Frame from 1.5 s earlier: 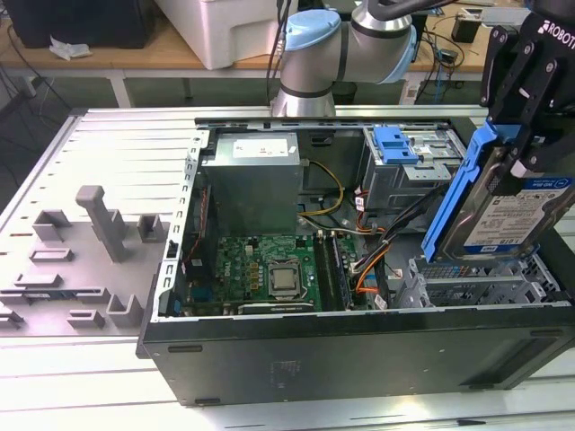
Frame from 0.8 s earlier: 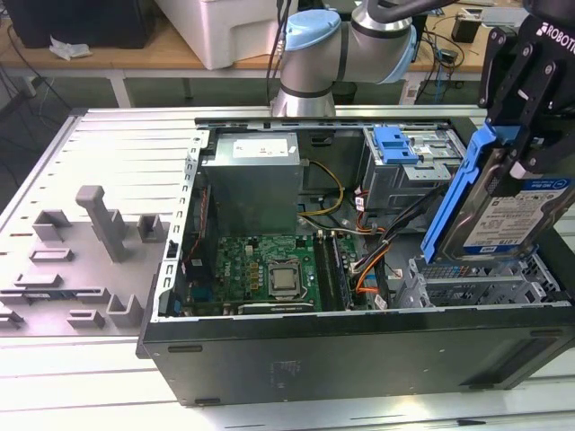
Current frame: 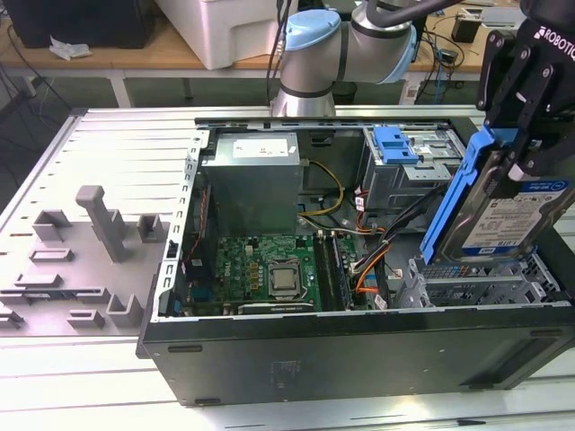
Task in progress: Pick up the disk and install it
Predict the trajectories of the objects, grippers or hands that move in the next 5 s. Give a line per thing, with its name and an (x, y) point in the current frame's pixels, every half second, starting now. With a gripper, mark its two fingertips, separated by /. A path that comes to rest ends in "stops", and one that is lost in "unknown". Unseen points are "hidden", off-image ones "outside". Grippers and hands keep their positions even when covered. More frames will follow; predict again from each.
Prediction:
hard disk in blue caddy: (501, 199) (501, 200) (500, 201) (499, 202) (499, 203) (498, 205) (497, 206) (496, 207) stops
gripper: (486, 167)/(501, 189) (485, 169)/(500, 190) (485, 169)/(500, 190) (484, 171)/(499, 192) (484, 172)/(498, 193) (483, 173)/(497, 195) (482, 175)/(496, 196) (481, 178)/(495, 199) stops

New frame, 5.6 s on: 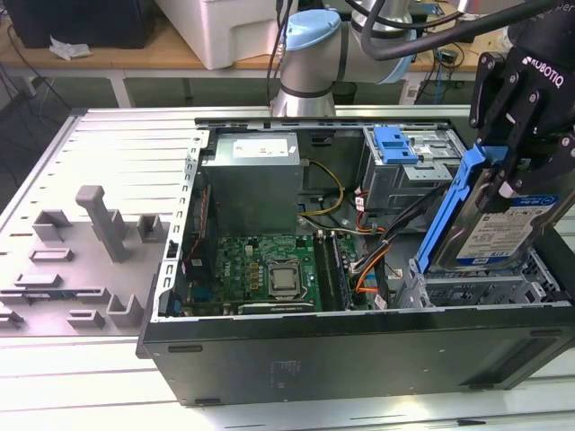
hard disk in blue caddy: (493, 212) (493, 213) (492, 215) (491, 216) (490, 218) (490, 219) (489, 221) (488, 224) (486, 226) (485, 228) (484, 230)
gripper: (479, 182)/(493, 203) (478, 183)/(492, 205) (478, 185)/(491, 206) (476, 187)/(490, 209) (476, 189)/(489, 210) (475, 190)/(488, 212) (474, 192)/(487, 213) (473, 195)/(486, 216) (471, 198)/(483, 220) (470, 201)/(482, 222) (468, 203)/(481, 224)

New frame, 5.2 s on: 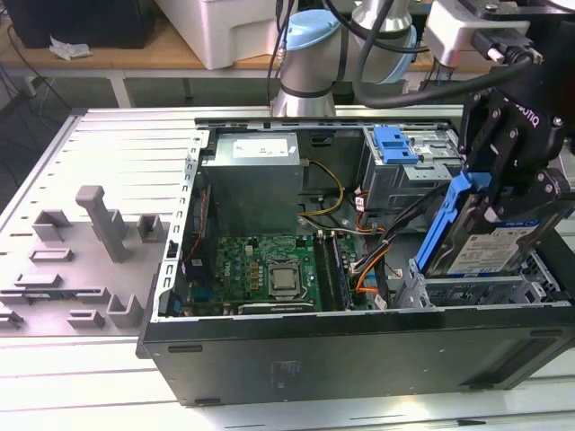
hard disk in blue caddy: (483, 231) (482, 232) (481, 234) (481, 234) (481, 234) (470, 256) (453, 292) stops
gripper: (468, 203)/(480, 225) (467, 205)/(479, 226) (467, 206)/(479, 228) (466, 206)/(479, 228) (466, 206)/(479, 228) (466, 205)/(479, 229) (462, 191)/(489, 238) (460, 184)/(494, 241) stops

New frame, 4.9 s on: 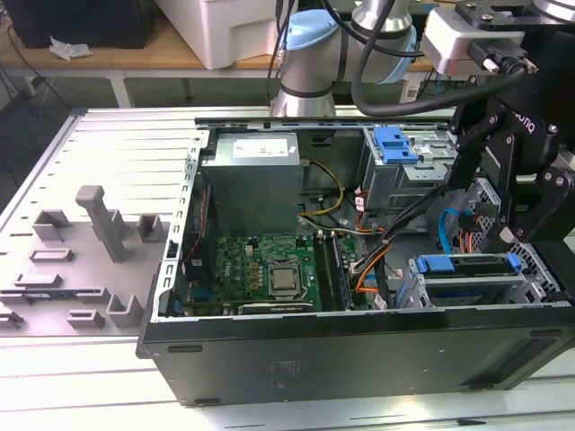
gripper: (460, 184)/(494, 242) (459, 182)/(492, 240) (460, 180)/(490, 236) (467, 179)/(496, 235) (475, 176)/(503, 231) (479, 170)/(505, 222) (479, 166)/(504, 217) (484, 164)/(508, 214) (485, 163)/(509, 212) (488, 173)/(503, 205) (490, 172)/(505, 204)

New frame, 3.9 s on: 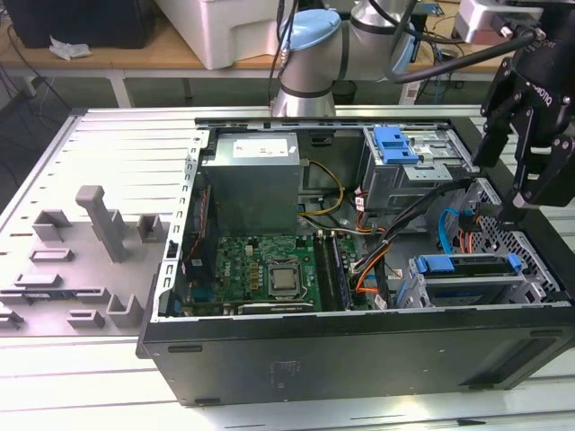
gripper: (485, 163)/(509, 212) (487, 173)/(502, 205) (489, 172)/(504, 204) (491, 175)/(503, 200) (491, 178)/(498, 192) (491, 178)/(497, 192) (493, 180)/(499, 194) (492, 179)/(497, 193) (483, 166)/(488, 178) (482, 162)/(487, 173) (482, 161)/(487, 173)

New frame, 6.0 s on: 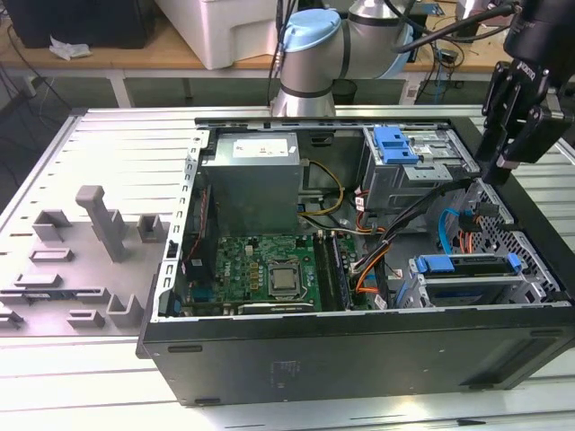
gripper: (486, 158)/(495, 179) (489, 164)/(500, 183) (488, 170)/(498, 188) (487, 173)/(498, 190) (484, 178)/(495, 194) (482, 182)/(493, 198) (481, 185)/(491, 200) (481, 187)/(492, 201) (481, 189)/(492, 203) (479, 192)/(490, 206) (478, 195)/(489, 209)

